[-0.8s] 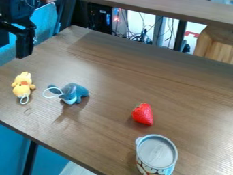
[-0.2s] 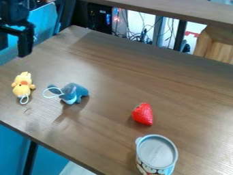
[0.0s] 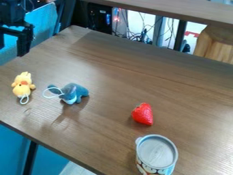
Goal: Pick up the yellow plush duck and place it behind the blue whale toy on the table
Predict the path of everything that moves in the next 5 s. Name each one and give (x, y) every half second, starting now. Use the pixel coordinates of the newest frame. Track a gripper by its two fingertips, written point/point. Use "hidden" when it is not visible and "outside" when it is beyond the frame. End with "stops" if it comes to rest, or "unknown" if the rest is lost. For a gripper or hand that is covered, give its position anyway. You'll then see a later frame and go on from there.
yellow plush duck: (23, 85) (23, 85) (23, 85) (19, 86) (17, 81) (28, 68) (53, 57) (51, 63) (49, 66) (51, 67) (52, 68)
black robot gripper: (0, 49)/(22, 56) (0, 63)/(22, 69) (1, 73)/(24, 77) (2, 81)/(26, 83) (6, 82)/(27, 84) (21, 65)/(35, 71) (47, 54)/(59, 61) (45, 60)/(56, 66) (42, 63)/(56, 69) (40, 57)/(58, 62) (39, 53)/(59, 57)

